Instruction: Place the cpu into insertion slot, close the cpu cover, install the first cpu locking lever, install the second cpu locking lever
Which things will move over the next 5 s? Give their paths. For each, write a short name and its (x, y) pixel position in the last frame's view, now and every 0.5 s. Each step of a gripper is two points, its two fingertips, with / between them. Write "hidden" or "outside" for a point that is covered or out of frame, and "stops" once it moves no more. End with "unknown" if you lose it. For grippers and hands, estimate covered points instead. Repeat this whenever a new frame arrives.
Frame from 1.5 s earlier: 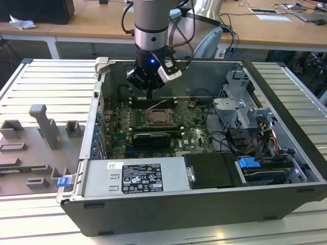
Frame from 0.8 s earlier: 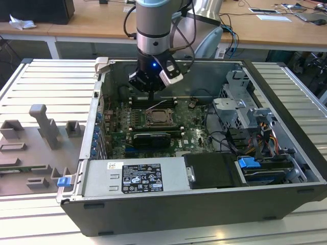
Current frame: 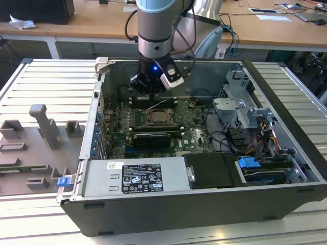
gripper: (152, 102)/(152, 102) (152, 103)/(152, 103) (152, 104)/(152, 104) (152, 104)/(152, 104) (152, 104)/(152, 105) (153, 105)/(153, 105) (154, 103)/(153, 103) (155, 102)/(155, 102) (158, 102)/(158, 102) (164, 103)/(164, 103) (164, 103)/(164, 103)

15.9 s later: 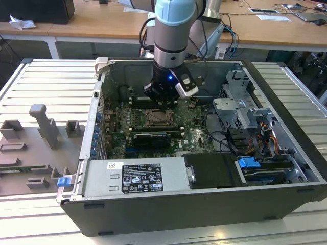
gripper: (164, 110)/(164, 110) (164, 110)/(164, 110) (164, 106)/(164, 106) (164, 105)/(164, 105) (165, 106)/(165, 106) (165, 108)/(165, 108) (165, 105)/(165, 105) stops

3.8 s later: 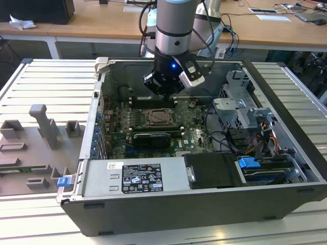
gripper: (166, 104)/(166, 104) (166, 104)/(166, 104) (166, 105)/(166, 105) (166, 106)/(165, 106) (166, 107)/(166, 107) (166, 106)/(166, 106) (167, 110)/(167, 110) (166, 113)/(166, 113) (166, 114)/(166, 114) stops

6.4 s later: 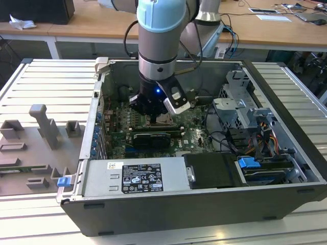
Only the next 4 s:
gripper: (154, 124)/(153, 124) (152, 125)/(152, 125) (151, 125)/(151, 125) (148, 126)/(148, 126) (147, 127)/(147, 127) (146, 127)/(146, 127) (146, 127)/(145, 127) (145, 126)/(145, 126) (145, 124)/(145, 124)

